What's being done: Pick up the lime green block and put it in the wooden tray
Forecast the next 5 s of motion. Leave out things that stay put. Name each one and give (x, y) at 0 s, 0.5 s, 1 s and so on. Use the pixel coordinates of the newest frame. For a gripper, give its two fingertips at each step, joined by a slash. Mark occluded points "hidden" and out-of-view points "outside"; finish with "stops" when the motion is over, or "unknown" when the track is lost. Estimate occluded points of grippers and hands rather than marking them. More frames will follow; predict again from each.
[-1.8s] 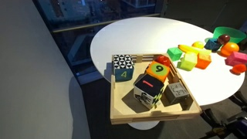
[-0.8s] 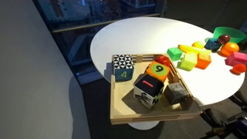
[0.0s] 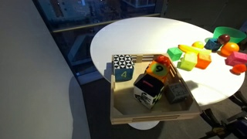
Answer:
gripper: outside outside (241, 13)/(229, 18) (239, 13)/(227, 18) (231, 22)/(220, 28) (213, 35)/(206, 43) (204, 45)/(199, 53) (200, 50)/(196, 59) (195, 52)/(191, 62) (192, 52)/(189, 63) (191, 54)/(188, 65)

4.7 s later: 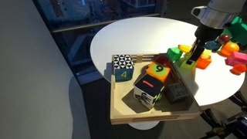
lime green block: (189, 61) (189, 62) (188, 63) (188, 59) (187, 53) (180, 49) (172, 47) (162, 47) (156, 50) (144, 60) (139, 64)
gripper: (192, 53)/(188, 64) (190, 55)/(187, 66) (188, 58)/(186, 64) (189, 55)/(185, 61) (189, 47)/(185, 52) (183, 41)/(177, 46) (175, 40)/(169, 45) (166, 41)/(158, 45) (159, 44)/(151, 48) (164, 43)/(148, 50) (172, 45)/(156, 52)

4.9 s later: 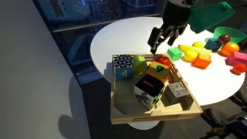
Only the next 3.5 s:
gripper: (169, 45)/(153, 52) (182, 40)/(165, 48) (202, 32)/(183, 40) (223, 24)/(204, 32) outside/(232, 21) outside outside outside

